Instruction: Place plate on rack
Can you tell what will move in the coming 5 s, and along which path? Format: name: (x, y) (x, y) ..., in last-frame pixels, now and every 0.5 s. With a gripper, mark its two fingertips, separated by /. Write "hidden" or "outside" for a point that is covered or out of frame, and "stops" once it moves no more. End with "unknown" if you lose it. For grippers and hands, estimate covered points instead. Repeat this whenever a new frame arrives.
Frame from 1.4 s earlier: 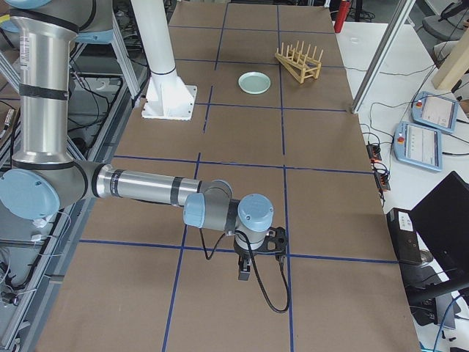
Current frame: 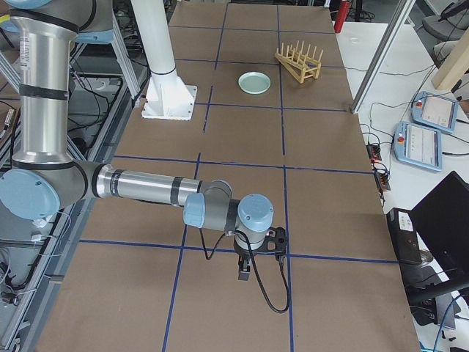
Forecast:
pale green plate: (254, 83) (254, 83) (254, 83) (254, 83) (254, 83) (254, 83) (254, 83) (254, 83) (253, 81) (260, 58) (268, 35)
robot's left gripper: outside (275, 19)/(276, 27) (263, 52)/(263, 62) (254, 76)/(255, 87) (254, 86)/(255, 97) (253, 89)/(253, 98) (251, 91)/(251, 99) (251, 93)/(251, 98) (251, 93)/(251, 94) (249, 74)/(250, 74) (269, 38)/(269, 38)

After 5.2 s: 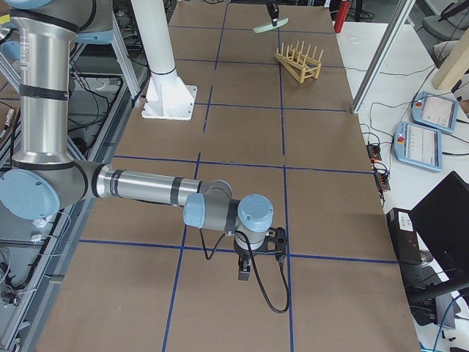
pale green plate: (270, 26) (275, 22) (279, 18) (288, 15) (308, 18) (314, 25) (312, 30) (311, 36) stops
robot's left gripper: (278, 22)/(278, 22) (286, 8)/(286, 8) (281, 3)/(281, 2) (293, 2)/(293, 2) (309, 7)/(309, 7) (312, 16)/(312, 16) (309, 24)/(309, 24) (310, 29)/(310, 28) (310, 30)/(311, 30) (310, 28)/(311, 28) (310, 26)/(310, 25)

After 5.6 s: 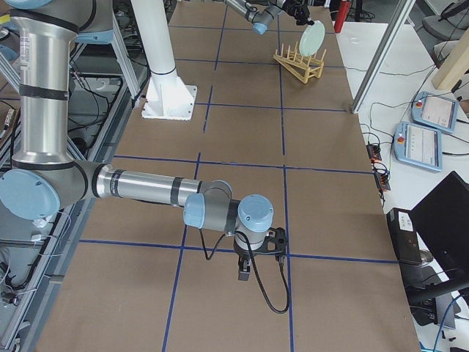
pale green plate: (312, 39) (313, 40) (314, 42) (314, 45) (313, 48) (312, 51) stops
robot's left gripper: (311, 29)/(311, 29) (313, 29)/(313, 29) (314, 32)/(314, 31) (314, 35)/(314, 34) (313, 37)/(313, 37) (310, 41)/(314, 32) (311, 40)/(315, 33) (304, 27)/(306, 27) (296, 6)/(294, 11) outside/(288, 8) (279, 7)/(275, 14)

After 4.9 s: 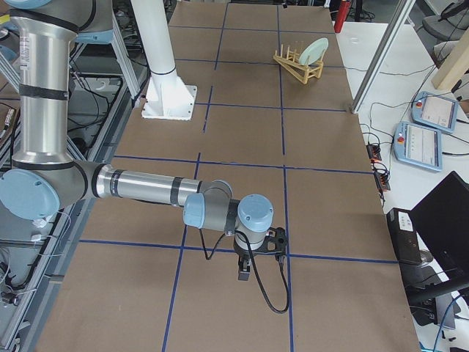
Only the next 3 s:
robot's left gripper: (282, 7)/(278, 14) (268, 4)/(266, 10) outside/(261, 2) stops

